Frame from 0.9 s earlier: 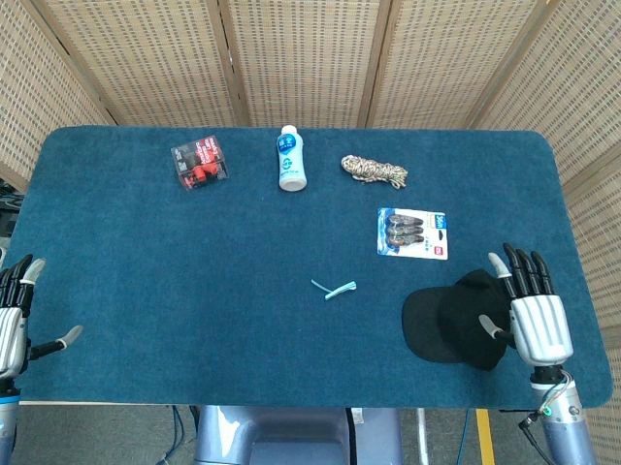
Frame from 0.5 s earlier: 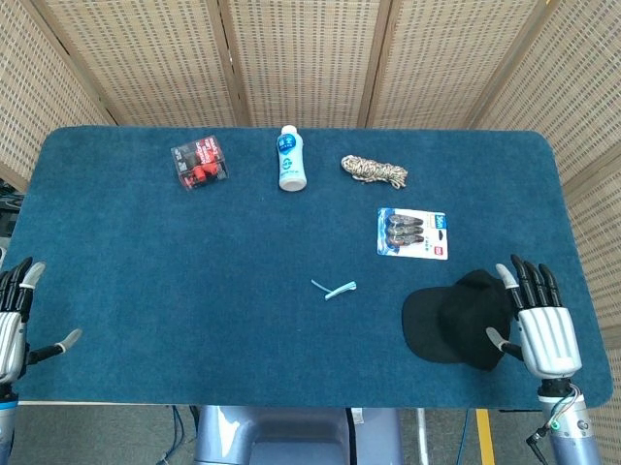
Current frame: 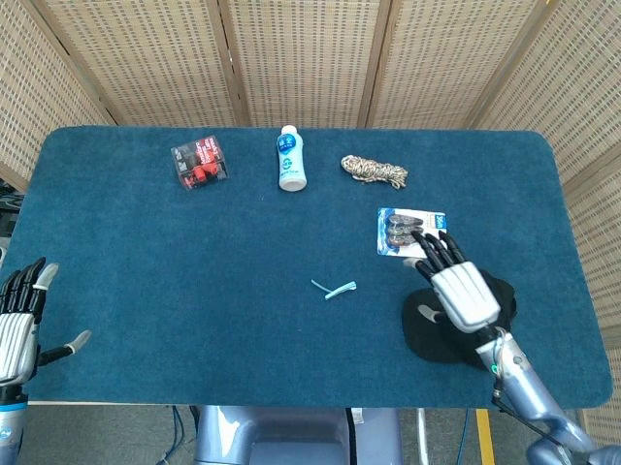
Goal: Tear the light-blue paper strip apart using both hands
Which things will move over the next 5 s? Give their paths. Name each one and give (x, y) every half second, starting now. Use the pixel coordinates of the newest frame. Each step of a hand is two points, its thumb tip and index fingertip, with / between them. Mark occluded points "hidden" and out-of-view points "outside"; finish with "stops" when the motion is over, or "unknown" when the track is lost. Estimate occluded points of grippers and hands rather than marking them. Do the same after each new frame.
light-blue paper strip: (339, 290) (339, 290) (339, 290) (339, 290) (339, 290) (339, 290) (337, 292) (333, 292) (325, 284) (314, 277) (306, 279)
small light-blue paper piece: (321, 287) (321, 287) (321, 287) (321, 287) (321, 287) (321, 287) (320, 289) (316, 290) (307, 280) (295, 273) (287, 276)
left robot hand: (89, 332)/(56, 264) (101, 322)/(74, 255) (102, 322)/(76, 254) (103, 322)/(79, 255) (106, 324)/(82, 256) (106, 324)/(82, 257) (106, 324)/(83, 257) (113, 316)/(96, 248) (149, 284)/(150, 224) (208, 258)/(224, 216) (246, 265)/(259, 235)
right robot hand: (420, 307)/(406, 262) (346, 289)/(335, 264) (351, 288)/(343, 272) (355, 288)/(348, 278) (354, 288)/(348, 279) (351, 289)/(346, 281) (348, 289)/(343, 282) (344, 287)/(340, 280) (338, 279)/(334, 273) (326, 273)/(322, 267) (318, 274)/(314, 268)

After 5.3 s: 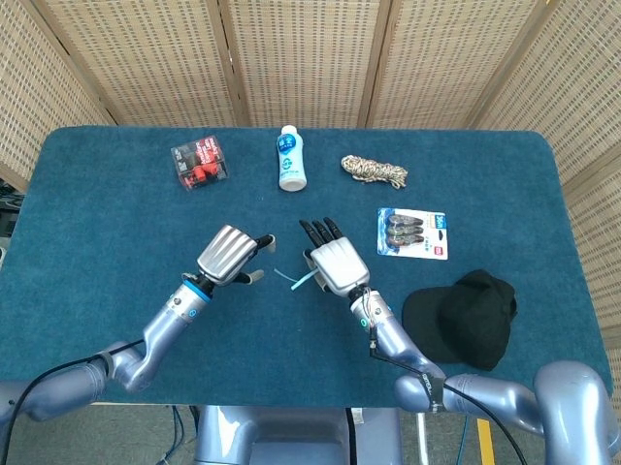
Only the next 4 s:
light-blue paper strip: (305, 279) (307, 277) (308, 277) (309, 277) (311, 276) (316, 273) (321, 270) (326, 274) (332, 285)
small light-blue paper piece: (285, 276) (288, 274) (290, 274) (290, 274) (290, 271) (285, 267) (259, 256) (222, 257) (196, 283)
left robot hand: (262, 273)/(273, 246) (279, 277)/(284, 261) (283, 274)/(285, 265) (285, 273)/(286, 267) (287, 272)/(287, 268) (280, 269)/(280, 264) (250, 260)/(250, 254) (203, 254)/(201, 230) (155, 262)/(149, 192)
right robot hand: (316, 274)/(312, 268) (319, 273)/(316, 267) (320, 273)/(317, 267) (321, 273)/(318, 267) (322, 271)/(319, 266) (327, 269)/(324, 263) (333, 266)/(330, 261) (343, 267)/(336, 246) (365, 268)/(347, 208)

